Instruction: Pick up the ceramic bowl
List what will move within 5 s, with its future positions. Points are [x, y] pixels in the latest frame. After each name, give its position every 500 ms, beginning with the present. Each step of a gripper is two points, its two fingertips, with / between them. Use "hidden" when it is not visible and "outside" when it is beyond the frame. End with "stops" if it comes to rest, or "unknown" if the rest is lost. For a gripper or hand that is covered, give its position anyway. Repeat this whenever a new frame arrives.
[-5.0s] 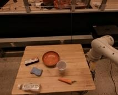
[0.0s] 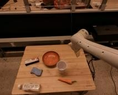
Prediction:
robot's right gripper: [75, 55]/[67, 45] [73, 55]/[64, 46] [71, 54]/[61, 47] [68, 55]/[58, 48] [66, 56]/[56, 50] [65, 57]/[54, 51] [64, 58]/[53, 53] [63, 58]/[52, 54] [62, 59]/[51, 55] stops

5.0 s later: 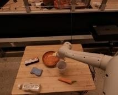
robot's right gripper: [62, 59]/[51, 56] [61, 59]/[51, 57] [61, 60]/[50, 57] [61, 60]/[50, 57] [60, 60]/[50, 57] [60, 60]/[49, 58] [60, 60]/[49, 58] [59, 60]/[49, 58] stops

